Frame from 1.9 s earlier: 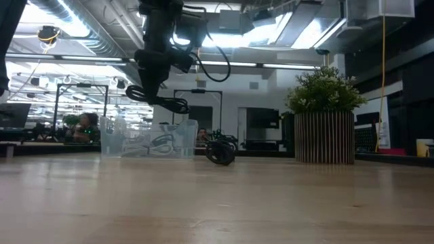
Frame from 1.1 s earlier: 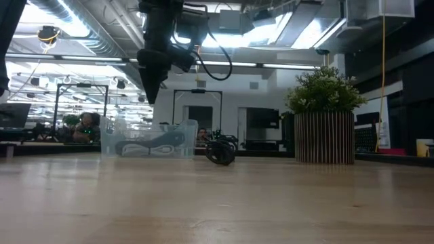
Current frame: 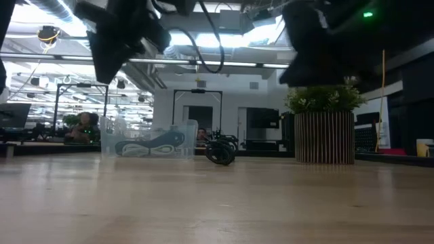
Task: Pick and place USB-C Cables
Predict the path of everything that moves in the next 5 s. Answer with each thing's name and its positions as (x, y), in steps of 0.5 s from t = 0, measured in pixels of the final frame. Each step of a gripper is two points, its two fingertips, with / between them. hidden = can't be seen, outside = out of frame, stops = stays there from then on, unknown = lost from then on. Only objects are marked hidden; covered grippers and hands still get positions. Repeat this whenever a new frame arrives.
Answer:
braided black bundled cable: (220, 152) (220, 152) (220, 152) (220, 152) (220, 152) (218, 155) (205, 158) (189, 160) (195, 157) (210, 150) (227, 150)
robot's left gripper: (103, 83)/(98, 82) (104, 57)/(96, 57) (113, 12)/(113, 11) (111, 62)/(112, 62) (118, 73)/(118, 72) (118, 73)/(119, 71) (120, 71)/(121, 69) (119, 69)/(119, 66) stops
robot's right gripper: (284, 81)/(293, 85) (252, 62)/(261, 61) (196, 55)/(201, 59) (212, 96)/(219, 99) (212, 127)/(220, 127) (212, 139)/(219, 139) (175, 107)/(178, 118) (213, 83)/(211, 103) (169, 68)/(171, 88) (224, 163)/(226, 168) (251, 162)/(252, 165)

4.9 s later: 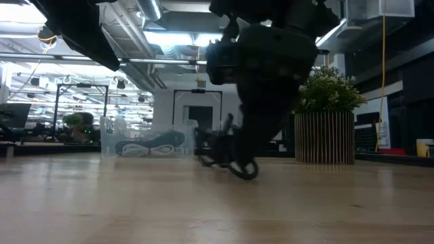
braided black bundled cable: (225, 150) (235, 153) (235, 153) (219, 153) (202, 152) (189, 152) (189, 152) (189, 152) (187, 152) (188, 132) (199, 59)
robot's left gripper: (120, 68)/(120, 65) (120, 68)/(120, 65) (120, 68)/(120, 65) (120, 67)/(121, 64) (131, 60)/(132, 55) (191, 69)/(192, 60) (185, 103)/(186, 96) (151, 107)/(148, 103) (148, 151)/(145, 152) (153, 163)/(153, 163) (178, 61)/(178, 61)
robot's right gripper: (238, 162)/(240, 166) (256, 135)/(257, 134) (256, 133)/(262, 130) (210, 148)/(216, 148) (194, 99)/(197, 109) (385, 121)/(378, 121) outside (416, 130)/(412, 126) (414, 129)/(410, 125) stops

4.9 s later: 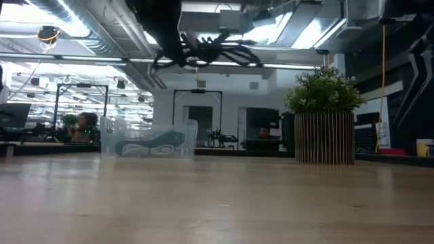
braided black bundled cable: (205, 52) (171, 87) (148, 113) (145, 126) (146, 134) stops
robot's left gripper: (188, 67)/(188, 67) (143, 83)/(143, 83) (135, 117)/(134, 117) (137, 114)/(136, 115) (128, 102)/(128, 102) (97, 96)/(97, 94) (67, 89)/(63, 87) (85, 38)/(82, 34) (86, 10)/(83, 3) (85, 13)/(79, 4) (89, 24)/(82, 16)
robot's right gripper: (413, 129)/(409, 124) (412, 129)/(409, 124) (414, 129)/(411, 125) (415, 130)/(411, 125) (415, 129)/(411, 125) outside (393, 23)/(381, 26) outside outside/(419, 7) outside outside

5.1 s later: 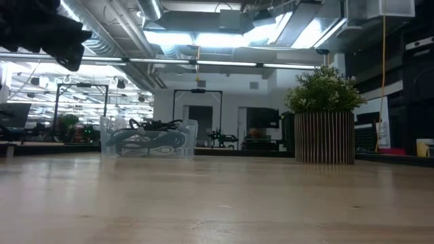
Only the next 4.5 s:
robot's left gripper: (89, 32)/(82, 25) (100, 35)/(94, 29) (108, 39)/(103, 34) (110, 42)/(104, 36) (111, 61)/(107, 56) stops
robot's right gripper: outside outside/(424, 13) (424, 13)/(405, 19) outside (376, 39)/(364, 46) stops

